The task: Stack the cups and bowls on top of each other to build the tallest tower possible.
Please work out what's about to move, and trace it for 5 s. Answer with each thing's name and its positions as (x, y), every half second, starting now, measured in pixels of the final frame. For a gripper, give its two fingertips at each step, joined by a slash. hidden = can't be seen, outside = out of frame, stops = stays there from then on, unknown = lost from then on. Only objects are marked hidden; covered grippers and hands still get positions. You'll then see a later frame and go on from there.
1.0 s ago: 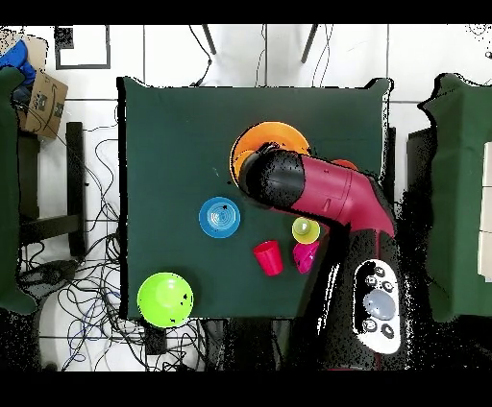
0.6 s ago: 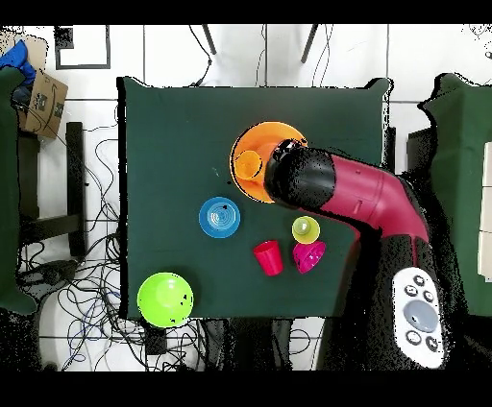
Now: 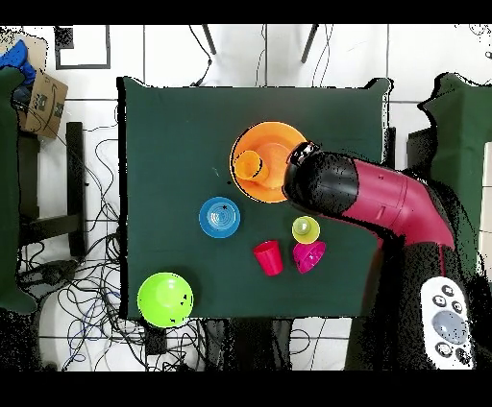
large orange bowl: (271, 162) (271, 162) (271, 162) (271, 162) (271, 162) (271, 162) (271, 162) (271, 162) (271, 162) (274, 162) (286, 161)
small orange cup: (251, 166) (251, 166) (251, 166) (251, 166) (251, 166) (251, 166) (251, 166) (251, 166) (251, 166) (266, 175) (285, 162)
gripper: (314, 154)/(328, 165) (319, 158)/(333, 169) (314, 157)/(328, 166) (305, 163)/(319, 171) (299, 166)/(312, 175) (302, 167)/(316, 176) (306, 167)/(319, 176) (308, 164)/(321, 174) (309, 161)/(322, 171) (311, 155)/(324, 164) (317, 148)/(329, 157)

